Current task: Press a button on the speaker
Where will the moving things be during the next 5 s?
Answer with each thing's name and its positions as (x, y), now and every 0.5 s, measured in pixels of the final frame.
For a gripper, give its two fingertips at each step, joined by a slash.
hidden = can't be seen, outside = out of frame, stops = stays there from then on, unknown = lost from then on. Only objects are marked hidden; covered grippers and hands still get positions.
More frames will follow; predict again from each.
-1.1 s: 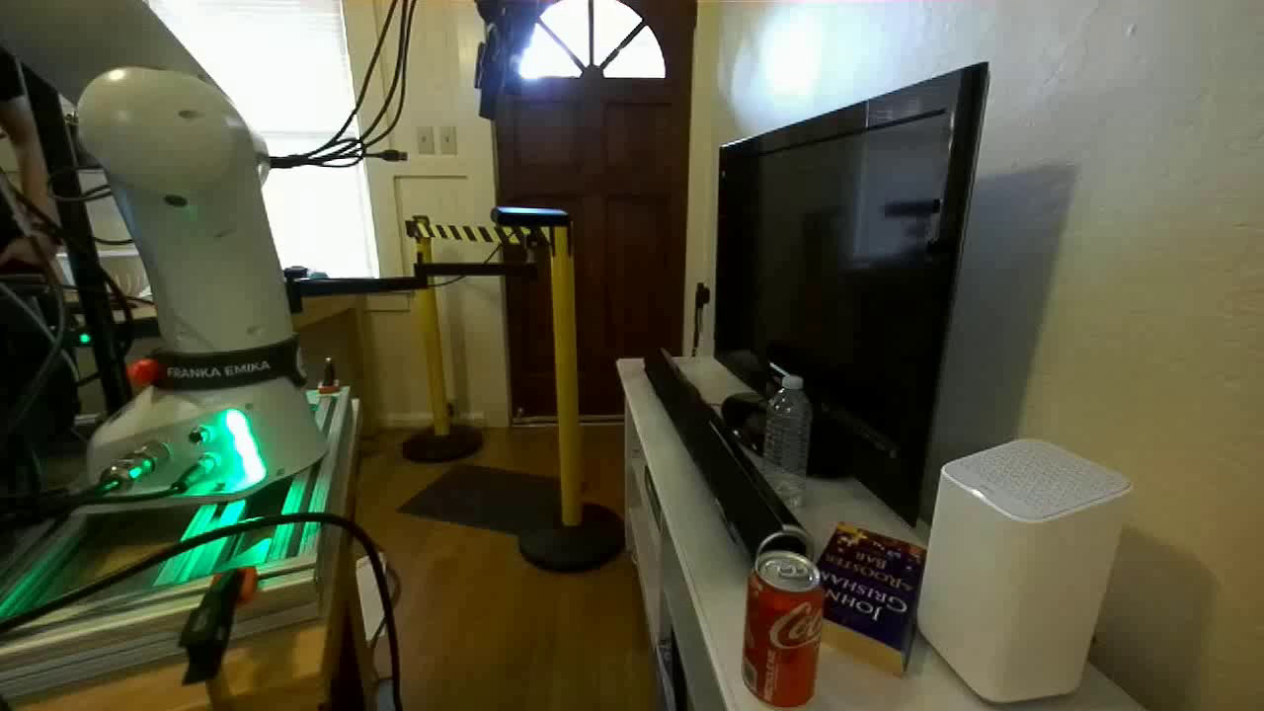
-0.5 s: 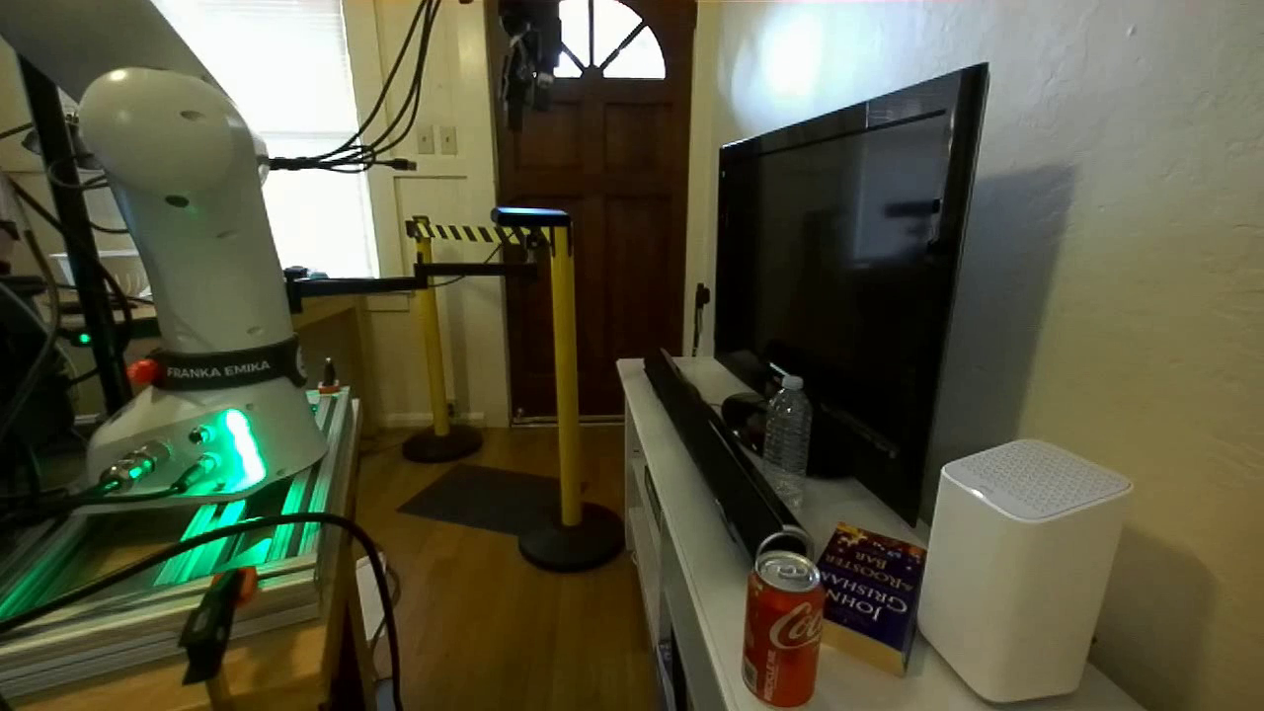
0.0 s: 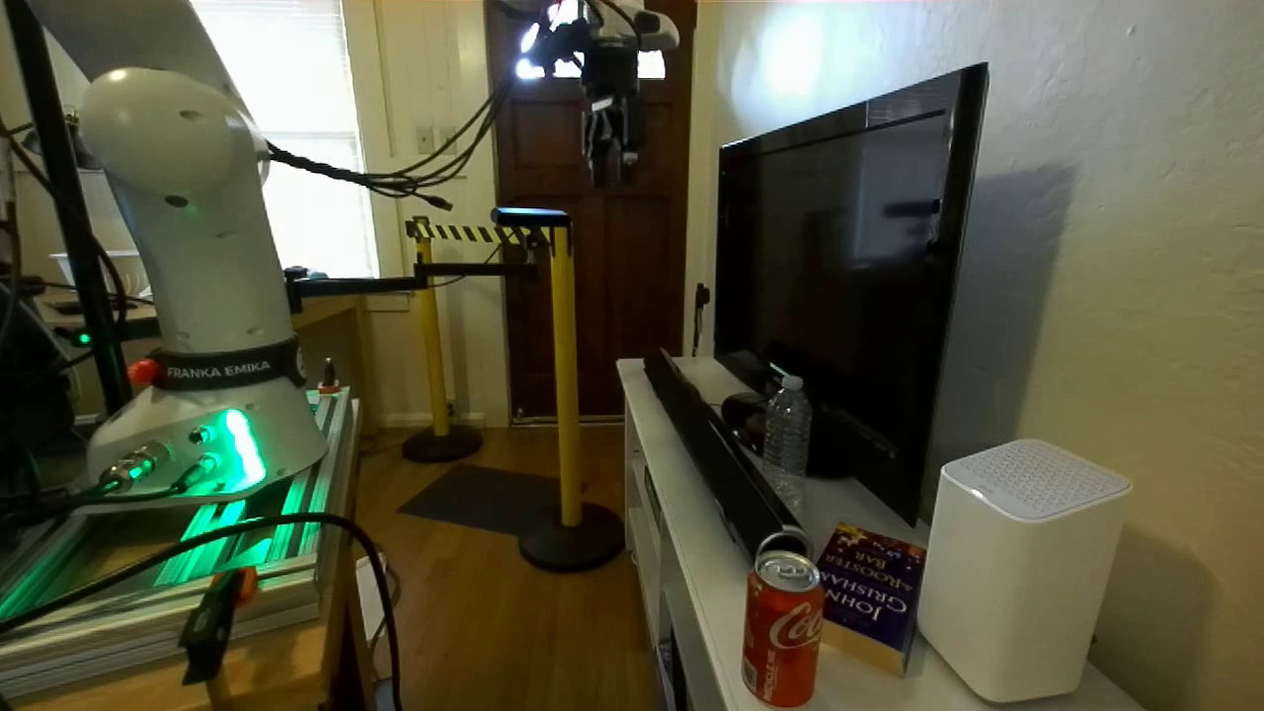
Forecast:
gripper: (629, 183)/(604, 187) (672, 243)/(661, 241) (693, 296)/(693, 296) (695, 303)/(695, 303) (707, 340)/(707, 340) (712, 370)/(712, 370) (715, 385)/(715, 385) (716, 395)/(715, 395) stops

